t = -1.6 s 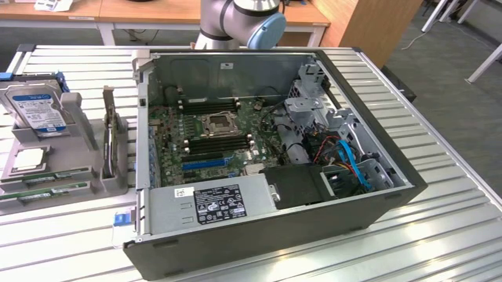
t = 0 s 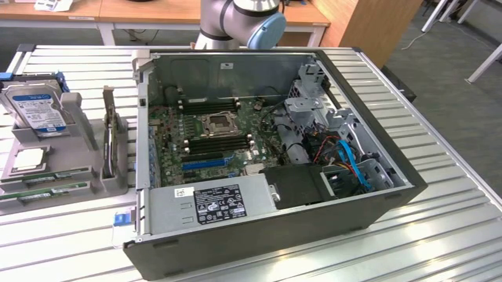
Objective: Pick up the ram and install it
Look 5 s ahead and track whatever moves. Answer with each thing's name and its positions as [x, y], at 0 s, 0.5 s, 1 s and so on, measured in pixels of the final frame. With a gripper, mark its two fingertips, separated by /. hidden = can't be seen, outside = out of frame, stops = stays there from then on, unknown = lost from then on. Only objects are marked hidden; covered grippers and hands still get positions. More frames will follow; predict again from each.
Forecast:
gripper: outside [0, 93]/[0, 93] [1, 94]/[1, 94] [1, 94]/[1, 94] [1, 94]/[1, 94] [2, 92]/outside [3, 89]/outside stops

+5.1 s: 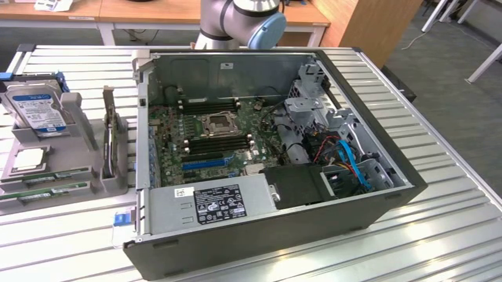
gripper: [2, 92]/outside [1, 92]/outside [1, 94]/outside [0, 95]/outside outside outside outside outside stops

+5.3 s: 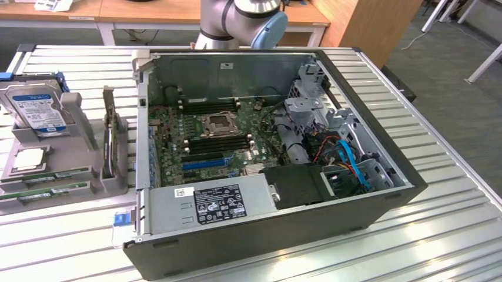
gripper: outside outside outside [1, 119]/outside [2, 121]/outside [4, 123]/outside [6, 125]/[1, 135] [7, 128]/[3, 138] [9, 130]/[5, 140] [12, 133]/[7, 143] [14, 136]/[10, 146]

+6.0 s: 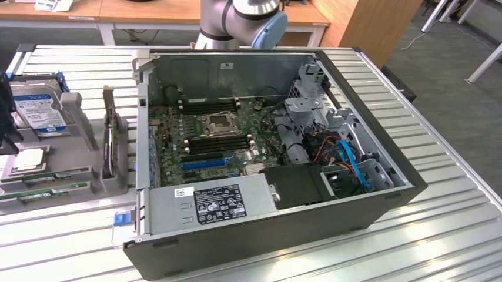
gripper: [17, 142]/[13, 152] [19, 145]/[15, 155] [21, 148]/[17, 157] [22, 149]/[18, 159] [23, 151]/[20, 161] [25, 153]/[21, 163] [26, 155]/[23, 165] [28, 157]/[25, 167] [30, 160]/[26, 169] [31, 162]/[28, 171] [33, 164]/[30, 173]

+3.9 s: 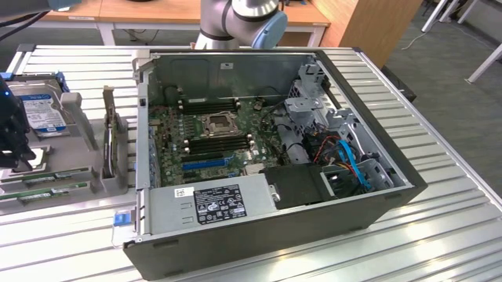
gripper: [29, 159]/[26, 169] [31, 161]/[28, 171] [32, 163]/[29, 173] [34, 165]/[31, 175] [34, 166]/[31, 175] [33, 169]/[30, 178] [32, 173]/[28, 183] [30, 177]/[27, 187] stops

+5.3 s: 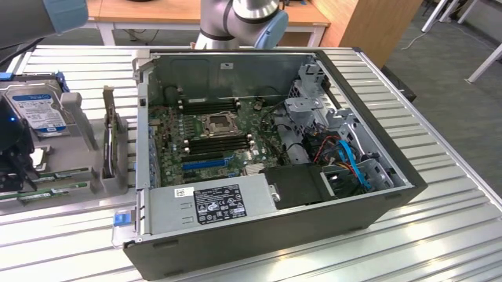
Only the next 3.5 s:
gripper: [33, 179]/[30, 189] [34, 179]/[31, 189] [38, 179]/[35, 189] [40, 178]/[37, 189] [45, 178]/[42, 188] [50, 178]/[47, 188] stops

